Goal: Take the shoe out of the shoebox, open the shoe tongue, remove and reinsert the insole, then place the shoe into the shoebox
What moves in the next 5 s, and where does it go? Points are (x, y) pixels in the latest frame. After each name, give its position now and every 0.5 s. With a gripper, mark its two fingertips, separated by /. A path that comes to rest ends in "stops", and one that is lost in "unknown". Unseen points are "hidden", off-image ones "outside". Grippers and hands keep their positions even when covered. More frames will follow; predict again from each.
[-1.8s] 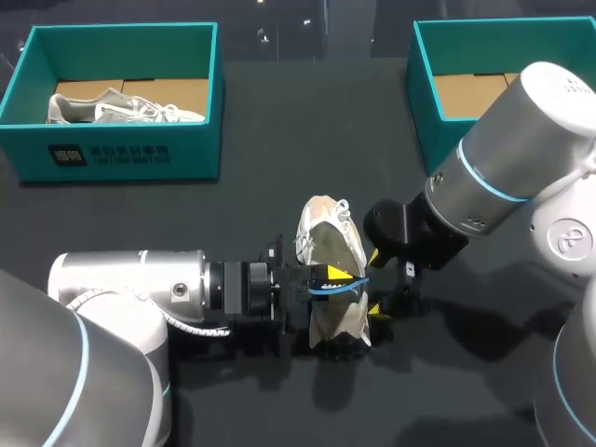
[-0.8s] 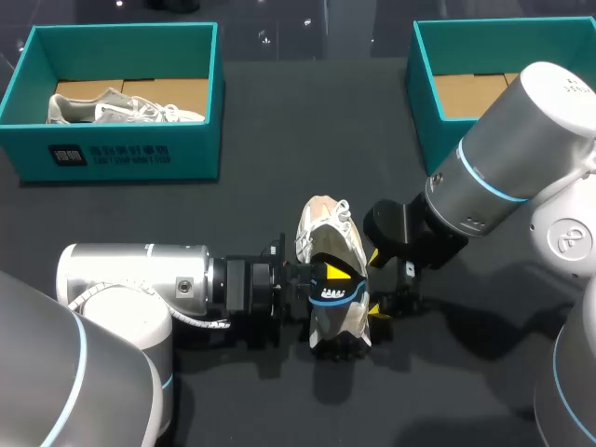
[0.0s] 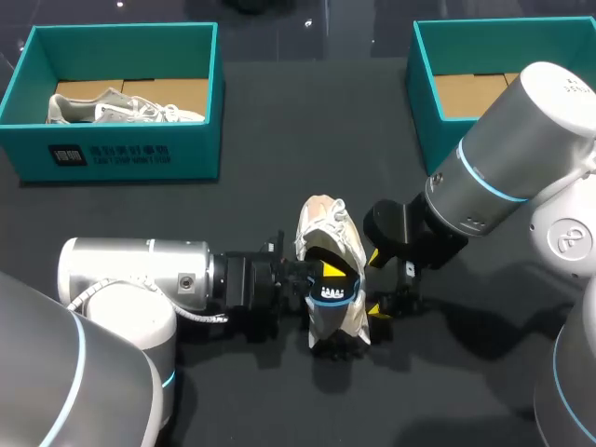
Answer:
robot's left gripper: (343, 279)/(343, 282) (341, 277)/(341, 280) (348, 267)/(347, 283) (353, 271)/(352, 288) (346, 286)/(345, 289) (341, 283)/(340, 285) (348, 276)/(347, 284) (345, 278)/(342, 295) (342, 290)/(341, 293) (339, 279)/(339, 281) (352, 273)/(347, 297)

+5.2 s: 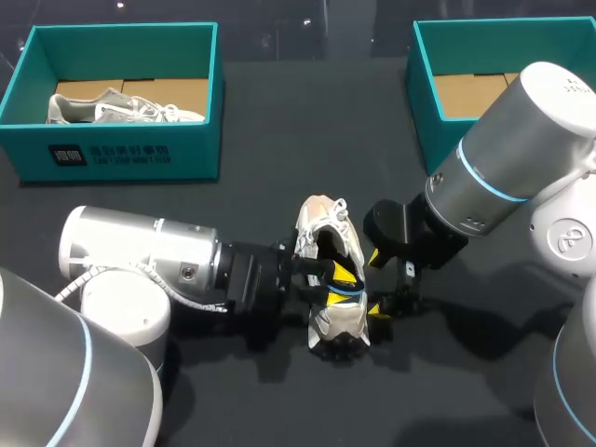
robot's left gripper: (354, 282)/(350, 296) (348, 284)/(348, 287) (355, 274)/(351, 288) (349, 282)/(345, 295) (349, 287)/(348, 290) (356, 276)/(350, 294) (344, 277)/(335, 297) (322, 272)/(310, 291) (298, 262)/(283, 279) (265, 259)/(265, 259) (266, 256)/(265, 256)
robot's right gripper: (374, 317)/(373, 273) (374, 317)/(373, 273) (374, 317)/(373, 273) (374, 317)/(373, 273) (374, 317)/(373, 273) (374, 317)/(373, 273) (389, 310)/(388, 266) (428, 300)/(424, 257) (450, 300)/(442, 257) (451, 300)/(443, 257) (465, 302)/(458, 261)

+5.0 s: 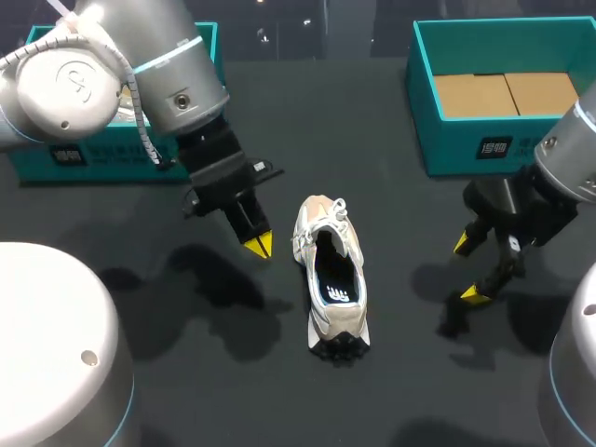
robot's left gripper: (266, 256)/(265, 256) (270, 258)/(270, 258) (308, 257)/(308, 257) (318, 267)/(317, 267) (328, 287)/(328, 287) (321, 303)/(321, 303) (331, 299)/(331, 299) (324, 312)/(323, 312) (342, 311)/(342, 311) (333, 320)/(333, 320) (342, 301)/(341, 301)
robot's right gripper: (465, 302)/(458, 261) (483, 310)/(476, 267) stops

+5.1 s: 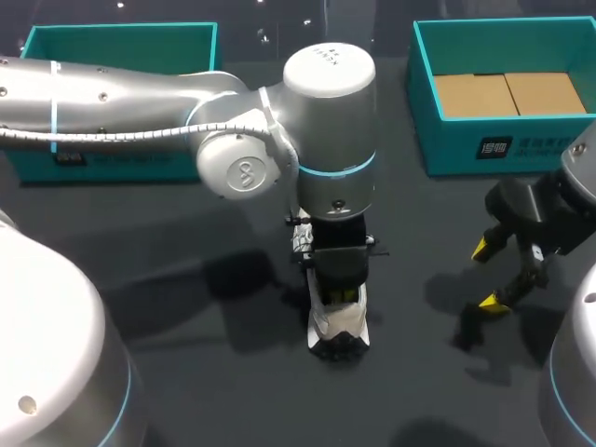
robot's left gripper: (342, 300)/(341, 300) (338, 287)/(338, 287) (347, 281)/(327, 283) (350, 277)/(327, 279) (351, 270)/(326, 273) (353, 270)/(327, 273) (355, 265)/(319, 269) (358, 261)/(320, 266) (354, 259)/(315, 267) (356, 244)/(305, 255) (350, 218)/(306, 229)

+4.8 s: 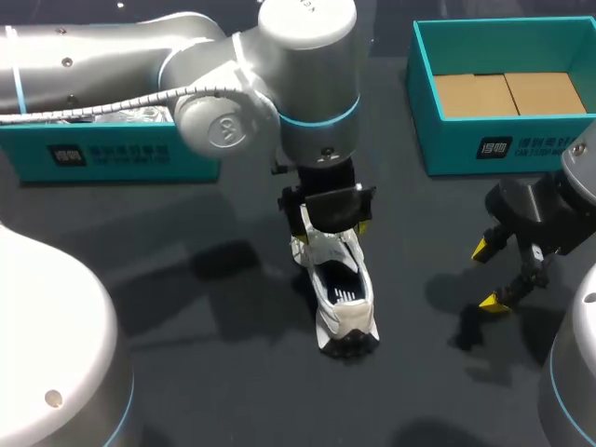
robot's left gripper: (354, 231)/(307, 242) (337, 192)/(302, 203) (329, 194)/(311, 199) (335, 245)/(323, 248) (348, 258)/(336, 261) (347, 278)/(333, 282) (356, 267)/(314, 289) (348, 254)/(302, 289) (340, 265)/(316, 315) (330, 276)/(333, 333) (340, 281)/(347, 336)

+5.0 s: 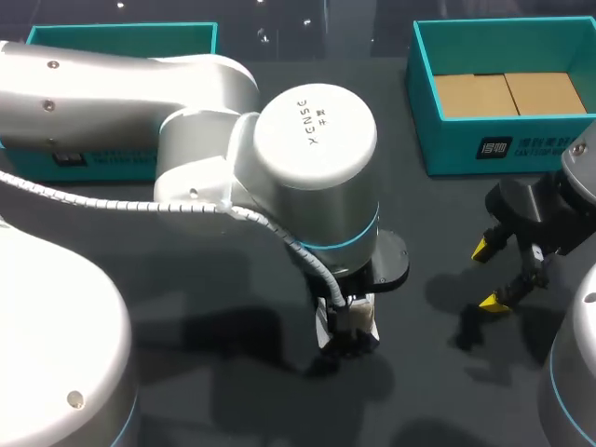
beige and white sneaker: (336, 276) (336, 276) (336, 276) (336, 276) (338, 269) (334, 232) (313, 182) (282, 135) (258, 98) (196, 52) (152, 20)
robot's left gripper: (340, 281)/(347, 336) (346, 297)/(352, 346) (349, 316)/(355, 352) (350, 322)/(357, 353) (351, 337)/(354, 346) (349, 315)/(349, 325) (317, 246)/(317, 255) (265, 167)/(264, 174) (252, 165)/(251, 173) (180, 95)/(178, 102) (108, 51)/(106, 56)

